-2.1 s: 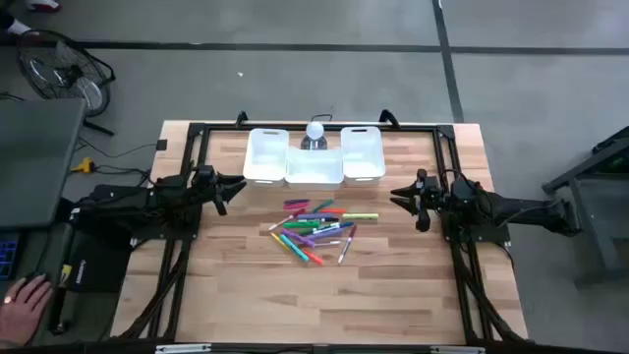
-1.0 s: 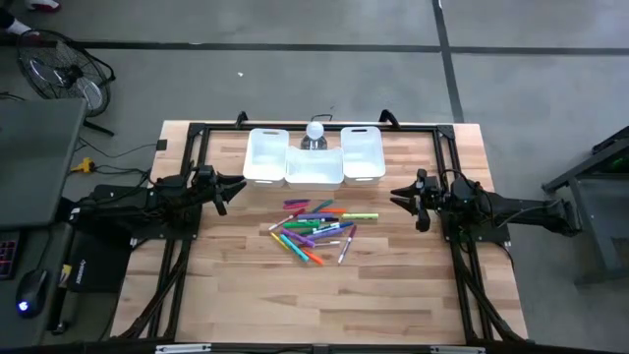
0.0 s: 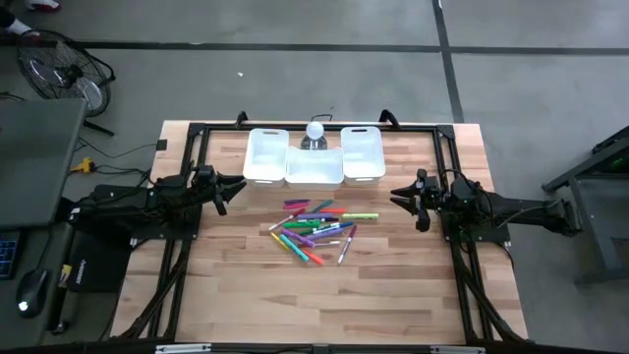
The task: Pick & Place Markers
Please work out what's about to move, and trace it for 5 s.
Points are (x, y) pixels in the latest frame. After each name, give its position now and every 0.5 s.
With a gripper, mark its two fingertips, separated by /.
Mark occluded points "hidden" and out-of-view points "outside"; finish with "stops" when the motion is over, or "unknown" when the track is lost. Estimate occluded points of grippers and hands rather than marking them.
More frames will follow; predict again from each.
robot's right gripper: (391, 198)/(391, 192) (391, 198)/(391, 192) (391, 198)/(391, 192) (391, 198)/(391, 192) (391, 198)/(392, 192) (383, 199)/(385, 193) (367, 208)/(369, 202) (369, 226)/(369, 219) (368, 225)/(368, 213) (367, 224)/(367, 211) (365, 221)/(365, 209)

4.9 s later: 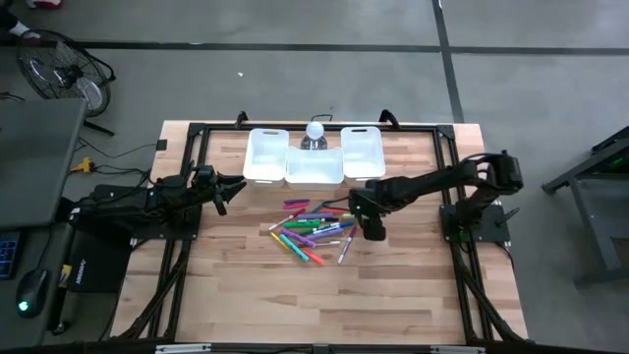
light green highlighter: (360, 216) (360, 216) (360, 217) (361, 207) (362, 193) (363, 180) (362, 167) (362, 154) hidden hidden hidden
robot's right gripper: (365, 222)/(366, 209) (364, 223)/(364, 213) (364, 222)/(364, 219) (363, 220)/(364, 217) (361, 207)/(363, 205) (363, 188)/(365, 186) (365, 159)/(368, 159) (359, 159)/(362, 159) (359, 163)/(363, 163) (358, 163)/(363, 162) (350, 172)/(354, 168)

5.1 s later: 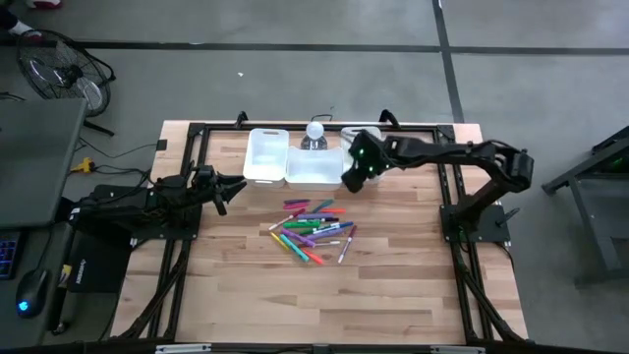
robot's right gripper: (347, 179)/(352, 176) (344, 222)/(346, 216) (348, 246)/(349, 239) (329, 250)/(329, 243) (308, 245)/(310, 236) (300, 242)/(306, 228) (299, 241)/(306, 227) (299, 242)/(305, 228) (300, 243)/(306, 229) (303, 243)/(306, 234) (304, 243)/(305, 240)

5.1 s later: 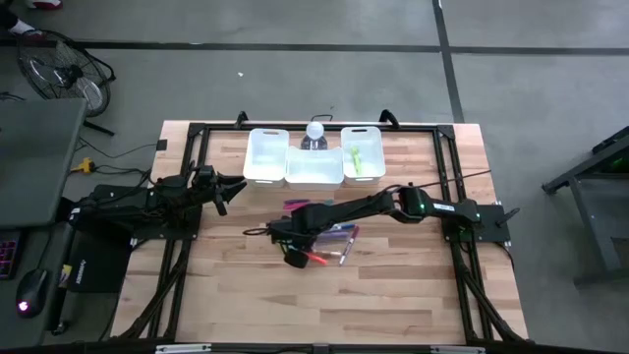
robot's right gripper: (304, 243)/(305, 240) (300, 234)/(301, 230) (320, 227)/(321, 223) (330, 218)/(332, 215) (356, 209)/(359, 207) (364, 183)/(367, 182) (358, 160)/(362, 159) (360, 160)/(364, 159) (361, 165)/(365, 164) (359, 165)/(366, 163) (353, 173)/(357, 168)

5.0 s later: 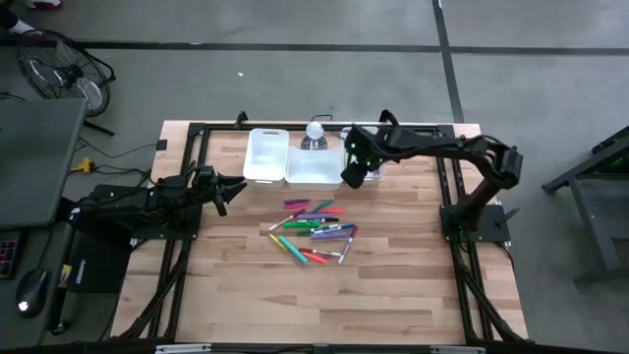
robot's right gripper: (353, 173)/(357, 168) (346, 210)/(347, 203) (338, 236)/(338, 227) (334, 246)/(334, 233) (333, 243)/(332, 231) (330, 246)/(330, 234) (328, 248)/(327, 237) (328, 244)/(327, 240) (326, 244)/(326, 240) (323, 240)/(324, 237) (333, 231)/(335, 229)

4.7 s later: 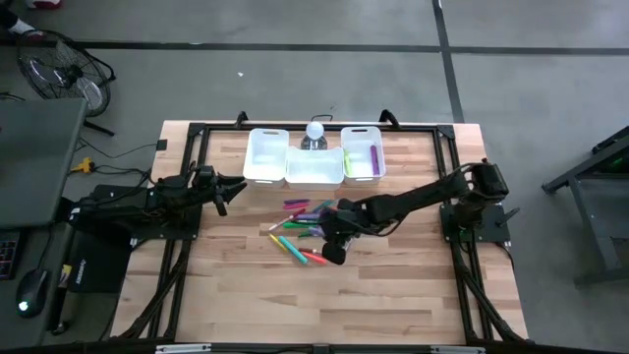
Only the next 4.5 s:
lavender marker: (328, 232) hidden (367, 189) (371, 158) (361, 157) (357, 158) (355, 163) stops
robot's right gripper: (325, 238)/(326, 235) (343, 220)/(345, 218) (370, 187)/(373, 185) (370, 158)/(373, 157) (355, 154)/(359, 154) (355, 159)/(359, 158) (354, 162)/(360, 161) (354, 159)/(360, 156) (339, 198)/(343, 193) (329, 226)/(330, 219)

